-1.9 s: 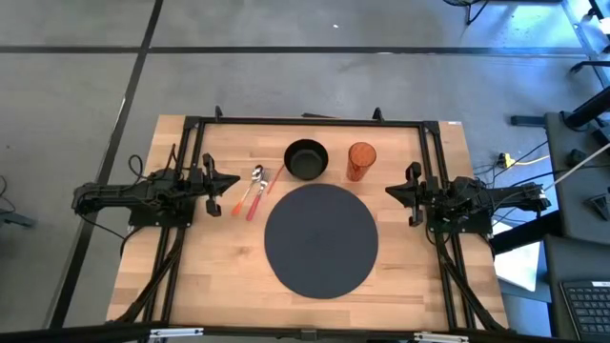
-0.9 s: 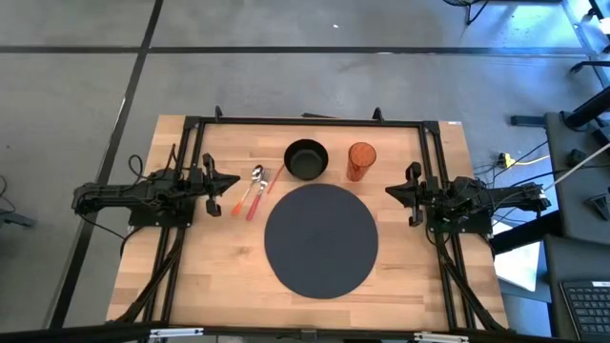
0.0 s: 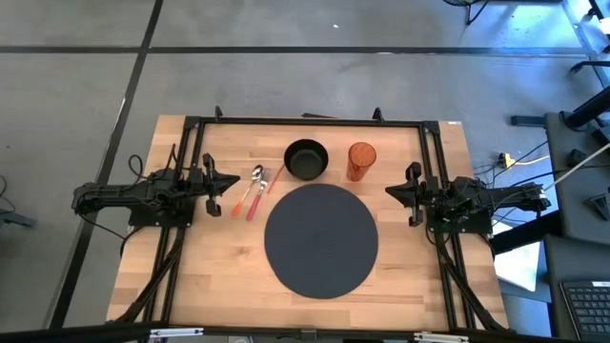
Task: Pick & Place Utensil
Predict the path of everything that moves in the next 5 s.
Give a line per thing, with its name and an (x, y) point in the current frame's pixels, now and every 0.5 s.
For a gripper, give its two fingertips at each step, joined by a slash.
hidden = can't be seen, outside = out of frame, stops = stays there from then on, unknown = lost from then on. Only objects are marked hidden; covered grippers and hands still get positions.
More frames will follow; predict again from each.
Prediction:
robot's left gripper: (240, 178)/(240, 178) (240, 178)/(240, 178) (240, 178)/(240, 178) (240, 178)/(240, 178) (240, 178)/(240, 178) (239, 176)/(239, 176) (236, 173)/(236, 173) (235, 170)/(235, 170) (227, 165)/(228, 165) (230, 159)/(230, 159) (266, 149)/(266, 149)

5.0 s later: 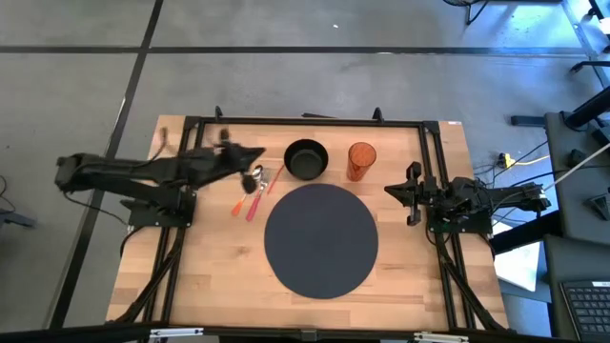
black bowl: (306, 159) (306, 159) (306, 159) (306, 159) (306, 159) (306, 159) (306, 159) (304, 154) (304, 154) (308, 165) (319, 196)
robot's left gripper: (266, 149)/(266, 149) (304, 148)/(304, 148) (308, 163)/(308, 168) (308, 161)/(309, 175) (308, 170)/(308, 183) (306, 173)/(306, 187) (306, 172)/(306, 185) (306, 175)/(306, 178) (304, 173)/(304, 174) (306, 187)/(306, 187) (308, 222)/(307, 222)

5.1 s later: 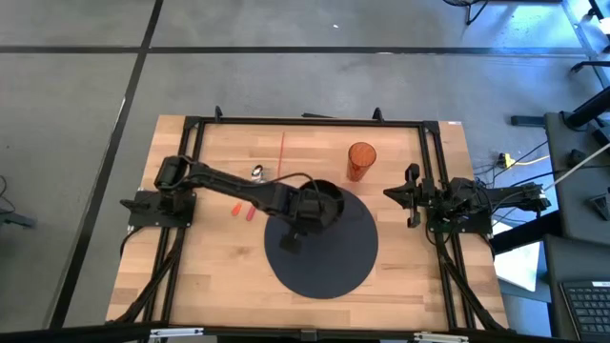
black bowl: (321, 202) (324, 223) (324, 234) stops
robot's left gripper: (311, 226)/(311, 227) (311, 248)/(311, 248) (310, 257)/(310, 257) (311, 256)/(311, 256) (312, 254)/(311, 256) (308, 252)/(305, 256) (305, 193)/(305, 193) (275, 143)/(275, 143) (261, 144)/(261, 144) (264, 153)/(264, 153) (264, 153)/(264, 154)
robot's right gripper: (384, 193)/(384, 192) (384, 193)/(384, 192) (384, 193)/(384, 192) (384, 193)/(384, 192) (384, 193)/(384, 192) (384, 193)/(384, 192) (384, 193)/(384, 192) (384, 193)/(384, 192) (384, 193)/(384, 192) (384, 194)/(384, 193) (388, 180)/(388, 180)

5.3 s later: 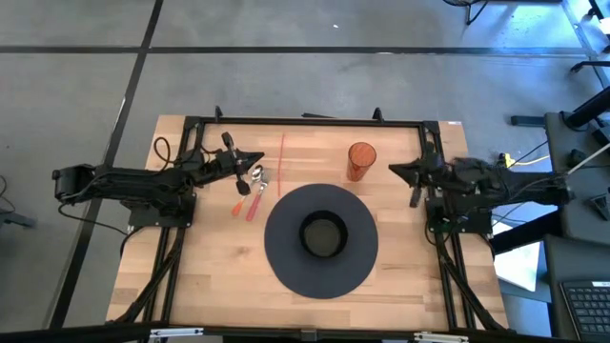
translucent orange cup: (360, 161) (360, 161) (360, 161) (360, 161) (360, 161) (360, 160) (360, 158) (366, 163) (368, 188) hidden hidden
robot's right gripper: (386, 167)/(386, 167) (362, 153)/(362, 152) (368, 160)/(369, 150) (363, 172)/(364, 156) (360, 173)/(361, 158) (359, 174)/(360, 160) (360, 168)/(360, 166) (370, 170)/(370, 169) (370, 197)/(370, 196) (370, 209)/(370, 209) (368, 212)/(368, 210)

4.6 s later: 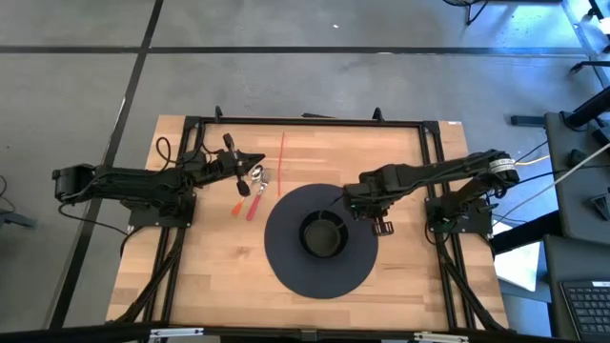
robot's right gripper: (369, 211)/(369, 210) (368, 213)/(367, 210) (367, 215)/(365, 205) (357, 196)/(354, 185) (373, 162)/(373, 162) (383, 166)/(383, 166) (383, 155)/(383, 155) (377, 167)/(377, 167) stops

